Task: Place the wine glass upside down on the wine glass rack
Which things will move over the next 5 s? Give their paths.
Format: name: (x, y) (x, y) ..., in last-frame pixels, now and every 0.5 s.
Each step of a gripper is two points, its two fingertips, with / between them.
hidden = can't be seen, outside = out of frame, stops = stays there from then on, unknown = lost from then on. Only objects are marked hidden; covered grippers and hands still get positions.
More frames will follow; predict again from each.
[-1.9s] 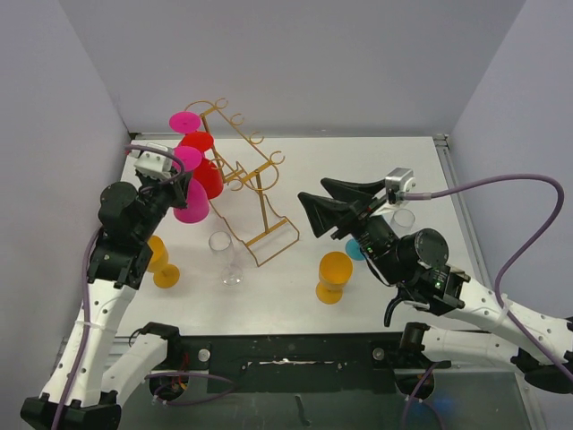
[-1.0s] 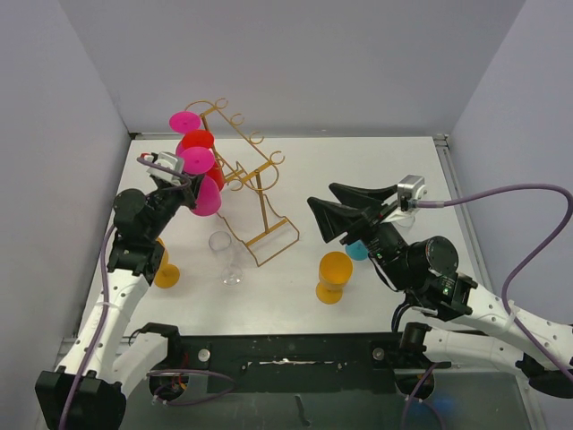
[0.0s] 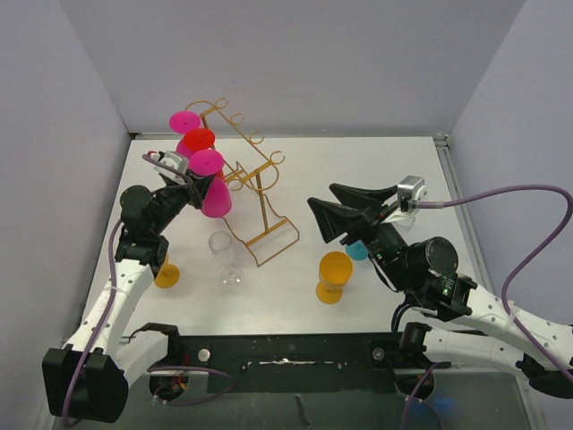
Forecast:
robot's left gripper: (213, 170)/(213, 170) (216, 172)/(216, 172) (218, 171)/(219, 171) (218, 170)/(223, 172) (203, 174)/(216, 180) (166, 185)/(183, 188) (136, 180)/(158, 181) stops
robot's right gripper: (312, 195)/(329, 185) (312, 196)/(329, 185) (312, 196)/(329, 186) (312, 196)/(329, 186) (310, 198)/(328, 187) (267, 209)/(289, 200) (235, 230)/(255, 224) (221, 236)/(234, 232) (221, 235)/(230, 232) (228, 237)/(231, 236) (232, 235)/(232, 235)

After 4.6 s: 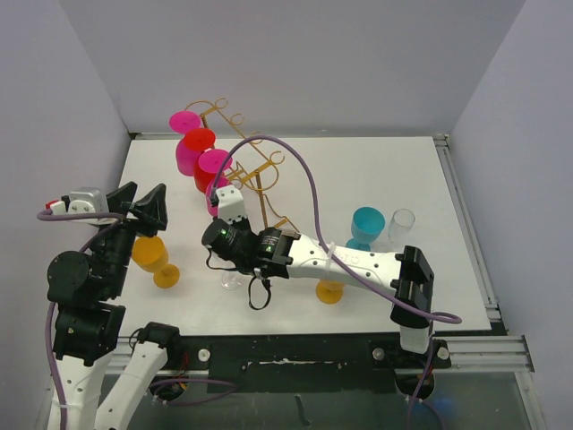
clear champagne flute: (227, 260) (230, 256) (222, 235) (209, 221) (201, 216) (197, 216) (195, 217) (196, 217) (200, 213) (205, 215) (215, 211)
robot's left gripper: (139, 180)/(161, 181) (137, 186)/(158, 185) (161, 218)/(174, 209) (184, 239)/(187, 226) (188, 226)/(182, 212) (190, 221)/(183, 211) (175, 200)/(175, 200) (165, 188)/(165, 188) (198, 186)/(198, 186) (212, 195)/(212, 195) (225, 196)/(225, 196)
robot's right gripper: (229, 237)/(230, 236) (234, 235)/(234, 235) (235, 212)/(236, 212) (227, 203)/(227, 203) (223, 204)/(223, 204) (219, 201)/(219, 201) (230, 213)/(230, 213) (237, 222)/(255, 209) (251, 203)/(271, 186) (241, 180)/(264, 170) (265, 176)/(287, 170)

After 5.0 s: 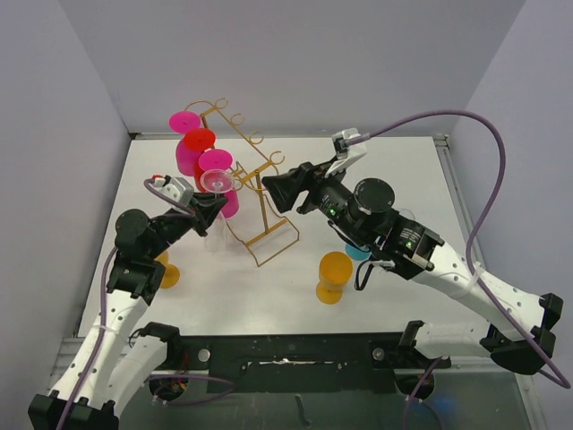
clear champagne flute: (216, 211) (221, 209) (227, 208) (231, 206) (236, 204) stops
orange wine glass: (334, 276) (334, 276) (334, 276) (334, 276) (334, 276) (334, 276) (334, 276) (334, 276) (334, 276) (333, 272) (342, 228)
robot's left gripper: (226, 195)/(226, 196) (232, 193)/(233, 194) (237, 194)/(238, 194) (240, 194)/(241, 194) (238, 193)/(241, 195) (230, 195)/(237, 202) (178, 203)/(197, 206) (159, 198)/(183, 200) (156, 193)/(181, 196) (157, 184)/(182, 187) (191, 165)/(211, 178)
robot's right gripper: (266, 176)/(288, 170) (278, 177)/(301, 171) (280, 178)/(302, 173) (284, 178)/(306, 173) (286, 181)/(307, 177) (290, 183)/(313, 180) (314, 221)/(339, 219) (335, 260)/(350, 259) (349, 270)/(363, 270) (351, 261)/(351, 261) (361, 229)/(361, 229)

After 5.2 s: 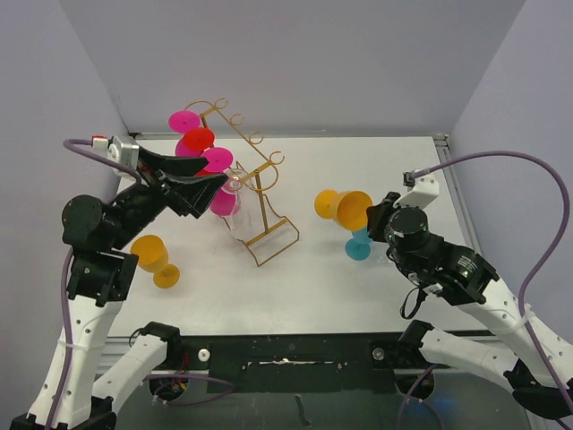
orange wine glass: (346, 209) (350, 164) (324, 135) (297, 129) (288, 130) (282, 134) (275, 143) (274, 162) (272, 178) (271, 186) (272, 187)
robot's left gripper: (209, 157)/(225, 171) (240, 145)/(245, 155) (275, 124)/(278, 121) (268, 100)/(266, 95) (263, 92)/(261, 90) (263, 91)/(262, 91) (257, 98)/(257, 98) (274, 127)/(274, 128) (275, 147)/(275, 148) (275, 151)/(275, 152) (271, 152)/(271, 157)
robot's right gripper: (370, 208)/(370, 208) (378, 173)/(378, 173) (358, 144)/(358, 144) (328, 145)/(328, 145) (319, 152)/(319, 152) (317, 157)/(318, 157) (320, 186)/(341, 169) (279, 162)/(299, 147) (269, 164)/(280, 155) (262, 165)/(263, 162) (263, 164)/(265, 162)

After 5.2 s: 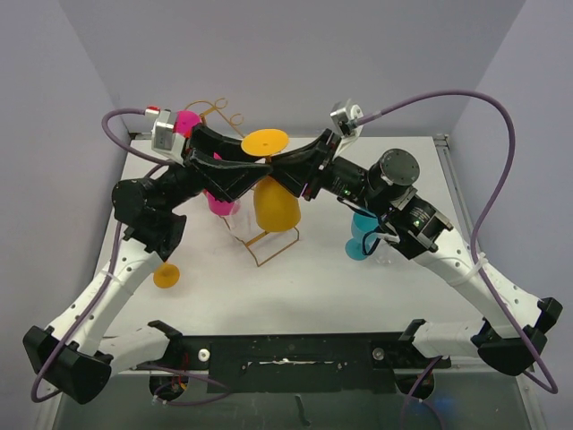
orange wine glass: (273, 185) (297, 151) (317, 112) (302, 105) (281, 113) (266, 123) (262, 133) (259, 135) (256, 136) (250, 139) (243, 141)
robot's left gripper: (269, 151)/(270, 164) (236, 141)/(247, 157) (201, 141)/(219, 152) (188, 139)/(209, 145) (190, 140)/(211, 144) stops
robot's right gripper: (265, 161)/(266, 159) (295, 132)/(297, 130) (322, 85)/(324, 84) (299, 89)/(301, 88) (273, 94)/(274, 92) (253, 111)/(254, 109) (250, 119)/(251, 117) (247, 119)/(248, 117) (243, 123)/(244, 121) (237, 128)/(238, 126) (239, 133)/(242, 124)

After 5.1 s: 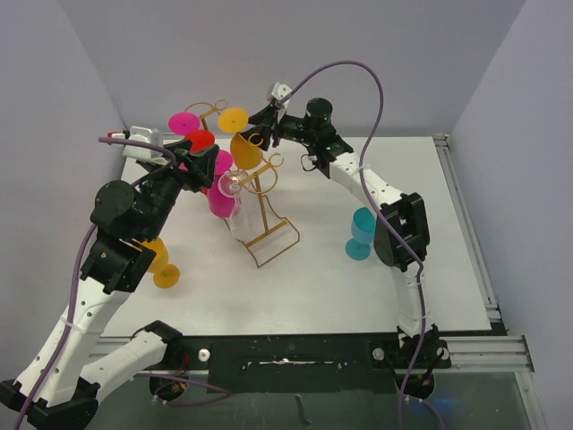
blue wine glass: (365, 231) (365, 231) (365, 231) (365, 231) (365, 231) (365, 231) (364, 232) (358, 219) (363, 168) (364, 133) (363, 121)
robot's left gripper: (193, 140)/(214, 144) (191, 140)/(212, 144) (191, 142)/(212, 147) (199, 148)/(220, 155) (219, 161)/(237, 176) (222, 168)/(239, 184) (228, 165)/(244, 181) (238, 155)/(253, 171) (271, 136)/(280, 145) (312, 127)/(317, 122) (321, 103)/(324, 92)
robot's right gripper: (240, 134)/(244, 123) (249, 145)/(257, 130) (262, 126)/(275, 111) (300, 114)/(320, 113) (342, 180)/(365, 181) (345, 218)/(361, 219) (350, 221)/(353, 221) (351, 212)/(351, 212) (368, 165)/(368, 165) (384, 138)/(384, 138) (379, 137)/(379, 137)

